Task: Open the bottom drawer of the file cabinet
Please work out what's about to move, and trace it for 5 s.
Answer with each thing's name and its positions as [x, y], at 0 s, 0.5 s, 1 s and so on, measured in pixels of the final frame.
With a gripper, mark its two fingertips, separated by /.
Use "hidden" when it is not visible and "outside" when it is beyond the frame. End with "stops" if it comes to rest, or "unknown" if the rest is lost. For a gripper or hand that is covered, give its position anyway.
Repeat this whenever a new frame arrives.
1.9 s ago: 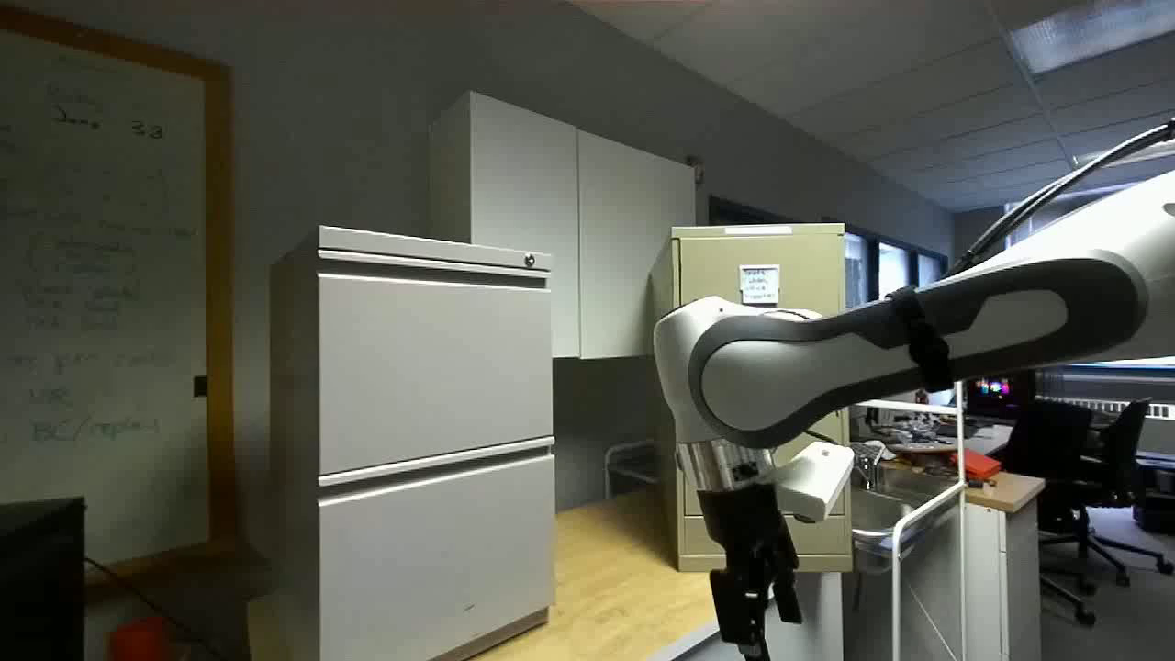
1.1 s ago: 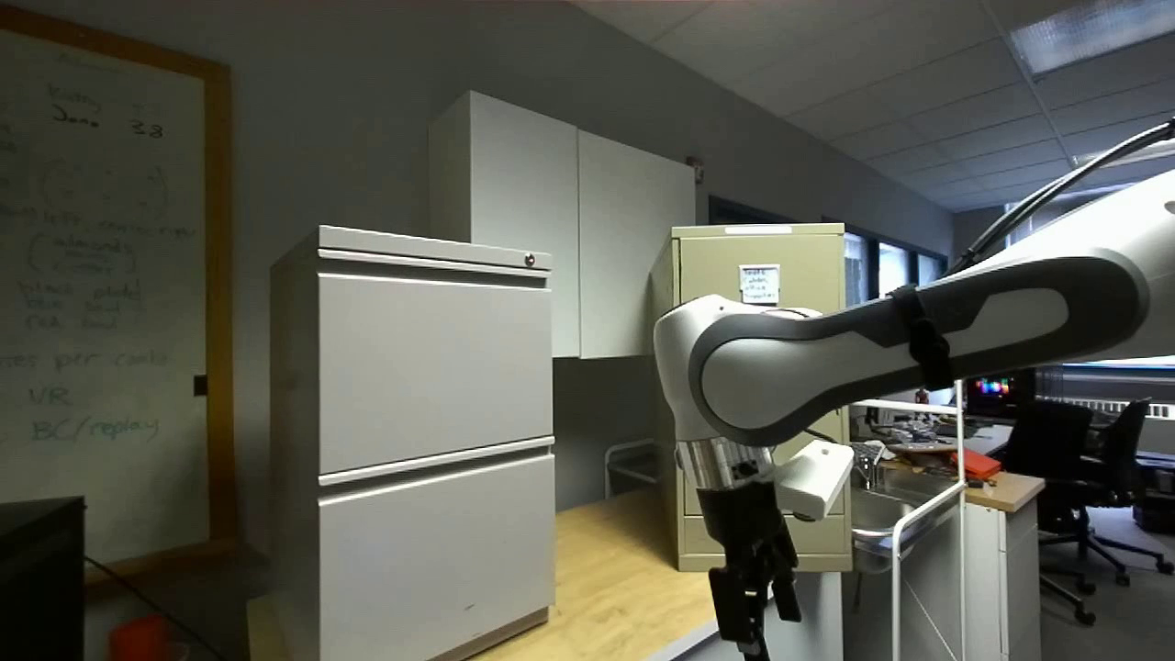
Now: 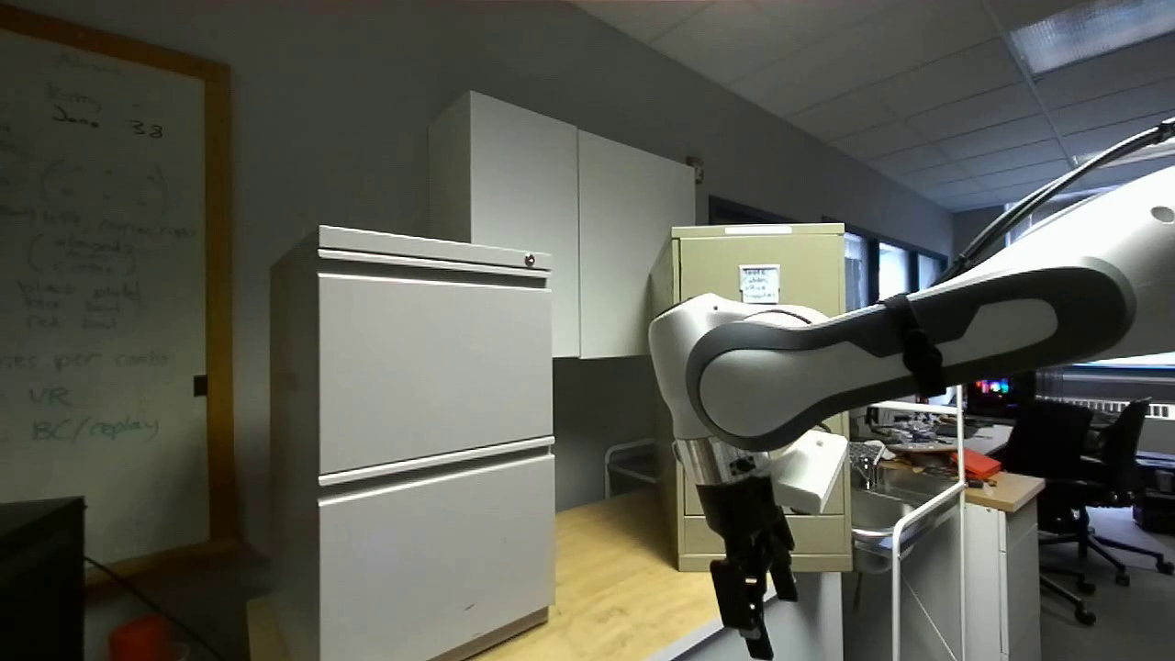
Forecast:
gripper: [788, 597]/[764, 650] [767, 518]/[748, 570] [730, 467]/[716, 512] [720, 450]/[709, 486] [732, 435]/[722, 466] [757, 446]/[747, 475] [760, 449]/[746, 475] [753, 468]/[738, 492] [759, 472]/[743, 496] [759, 472]/[742, 496] [755, 475]/[732, 499]

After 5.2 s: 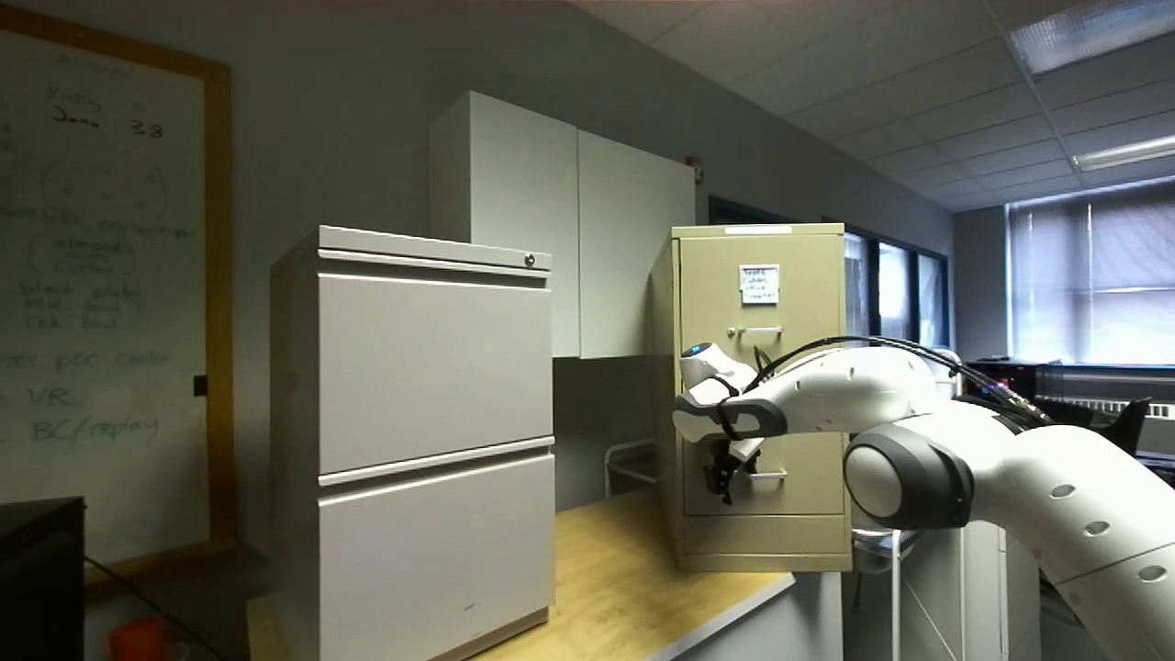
beige file cabinet drawer: [762, 444] [762, 444] [762, 444] [762, 444] [762, 444] [762, 444] [762, 445] [765, 448] [772, 456] [784, 465] [799, 478]
gripper: [754, 477]/[731, 502] [754, 478]/[740, 494] [753, 478]/[747, 485] [752, 478]/[748, 483] [752, 477]/[748, 483] [752, 477]/[749, 483] [752, 477]/[750, 483] [756, 480]/[754, 486] [766, 490]/[766, 496] [781, 503]/[783, 510] [801, 519]/[804, 527]

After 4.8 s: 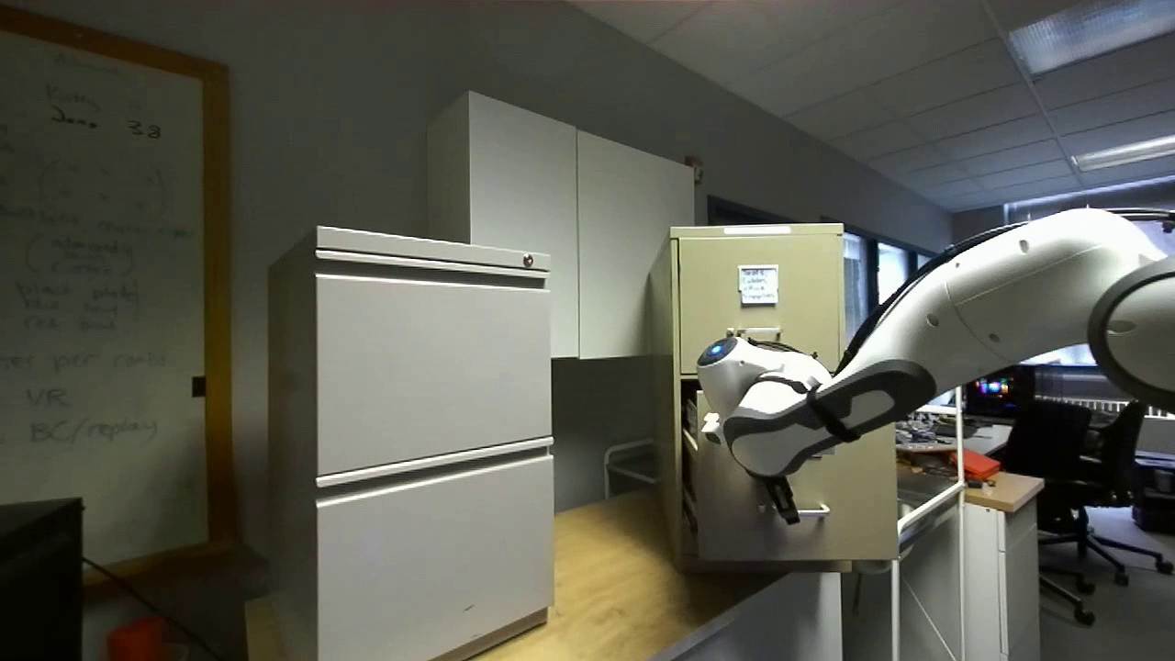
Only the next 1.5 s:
beige file cabinet drawer: [791, 472] [811, 487] [842, 511] [852, 519]
gripper: [792, 512]/[795, 520] [814, 530]/[819, 539] [842, 564]/[867, 599] outside

